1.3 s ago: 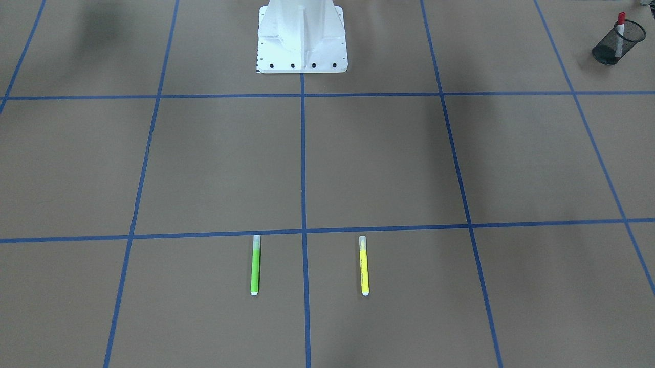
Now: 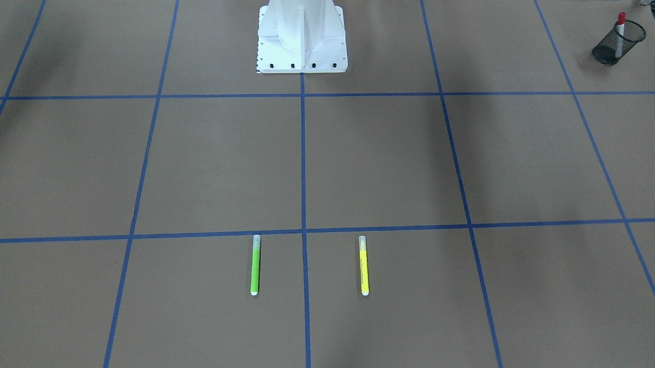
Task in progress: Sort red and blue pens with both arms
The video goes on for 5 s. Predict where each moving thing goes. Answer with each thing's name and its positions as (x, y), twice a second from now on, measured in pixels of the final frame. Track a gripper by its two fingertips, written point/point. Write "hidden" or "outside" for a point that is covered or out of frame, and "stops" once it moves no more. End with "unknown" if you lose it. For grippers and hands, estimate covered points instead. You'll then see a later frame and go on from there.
robot's left gripper: outside/(654, 112) outside/(654, 113) outside/(650, 117) outside/(648, 121) stops

